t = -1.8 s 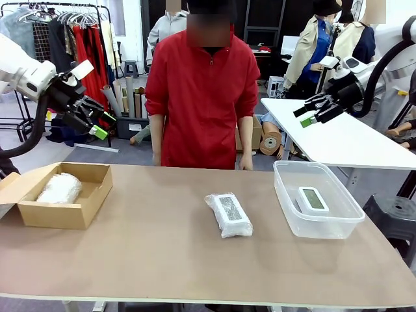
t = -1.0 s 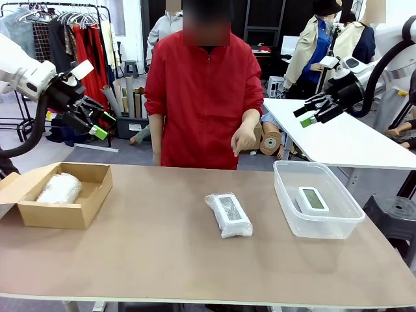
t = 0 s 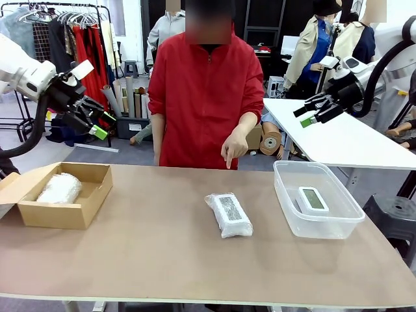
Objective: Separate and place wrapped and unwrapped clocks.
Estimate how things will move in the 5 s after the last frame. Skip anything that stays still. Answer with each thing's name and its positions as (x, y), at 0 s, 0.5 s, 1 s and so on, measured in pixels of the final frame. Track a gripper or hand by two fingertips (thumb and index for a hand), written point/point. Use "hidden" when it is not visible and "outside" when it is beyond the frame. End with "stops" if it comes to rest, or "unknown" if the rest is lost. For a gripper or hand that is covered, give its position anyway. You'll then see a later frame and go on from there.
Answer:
hand on the left: (159, 170)/(158, 176) (164, 169)/(163, 175) (168, 168)/(168, 175) (168, 168)/(168, 175) (169, 168)/(169, 175) (170, 169)/(170, 176) (172, 169)/(172, 176) (175, 170)/(175, 176) stops
hand on the right: (224, 158)/(228, 168) (228, 154)/(232, 165) (232, 154)/(236, 163) (232, 154)/(235, 164) (232, 155)/(236, 165) (233, 156)/(236, 165) (234, 156)/(237, 167) stops
robot's left gripper: (105, 137)/(114, 123) (105, 137)/(114, 123) (105, 137)/(114, 123) (108, 137)/(116, 124) (120, 133)/(128, 120) (139, 148)/(137, 134) (158, 172)/(154, 155) (157, 172)/(152, 155) (174, 173)/(164, 157) (218, 177)/(198, 161) (232, 184)/(205, 170)

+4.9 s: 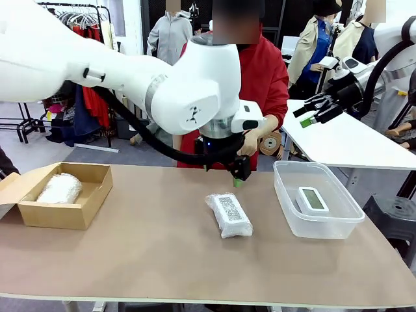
hand on the right: (238, 156)/(239, 166) (235, 158)/(235, 168) (236, 158)/(236, 168) (239, 157)/(239, 167) (242, 157)/(242, 167) (246, 157)/(246, 167) (247, 157)/(247, 167) (246, 157)/(246, 167) (246, 157)/(246, 167) (247, 157)/(247, 167) (252, 162)/(254, 170)
robot's left gripper: (237, 183)/(211, 168) (226, 196)/(199, 188) (228, 195)/(200, 186) (234, 197)/(204, 194) (248, 194)/(221, 199) (256, 205)/(229, 209) (251, 203)/(225, 207) (247, 203)/(222, 207) (244, 206)/(219, 209) (242, 210)/(217, 214) (241, 212)/(216, 216)

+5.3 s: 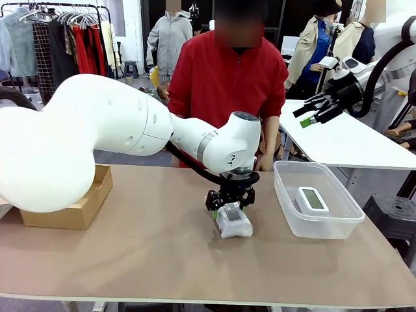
bubble-wrapped white clock: (229, 215) (230, 216) (230, 210) (226, 183) (224, 153) (227, 125) (229, 122) (229, 123) (229, 123) (208, 106) (162, 96)
robot's left gripper: (241, 213)/(216, 217) (241, 213)/(220, 216) (240, 209)/(220, 211) (237, 183)/(215, 181) (234, 152)/(211, 148) (241, 124)/(217, 121) (243, 121)/(219, 118) (243, 122)/(219, 119) (243, 122)/(219, 119) (223, 106)/(200, 101) (177, 95)/(155, 89)

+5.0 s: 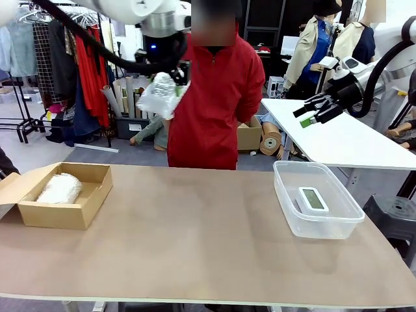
bubble-wrapped white clock: (162, 96) (136, 102) (116, 108) (116, 108) (103, 116) (72, 146) (62, 162) (62, 168) (67, 172) (72, 178) (75, 184)
robot's left gripper: (177, 95)/(155, 89) (146, 102)/(124, 94) (133, 108)/(110, 100) (135, 107)/(113, 99) (119, 112)/(95, 105) (88, 143)/(62, 137) (77, 166)/(51, 159) (78, 167)/(52, 160) (86, 168)/(63, 159) (88, 178)/(66, 169) (90, 187)/(69, 178)

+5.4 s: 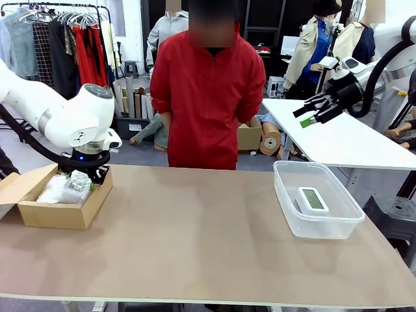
robot's left gripper: (90, 189)/(69, 181) (91, 190)/(70, 183) (93, 187)/(67, 178) (93, 184)/(66, 175) (93, 174)/(66, 166) stops

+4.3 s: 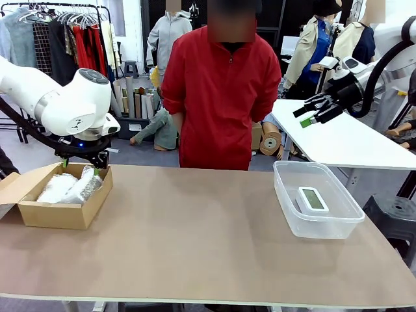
robot's left gripper: (94, 174)/(66, 165) (94, 174)/(66, 165) (94, 174)/(67, 165) (102, 175)/(77, 166) (111, 150)/(96, 150) (117, 119)/(114, 120) (114, 114)/(115, 110) (113, 119)/(115, 115) (111, 126)/(117, 117) (112, 123)/(118, 113) (112, 123)/(118, 112)

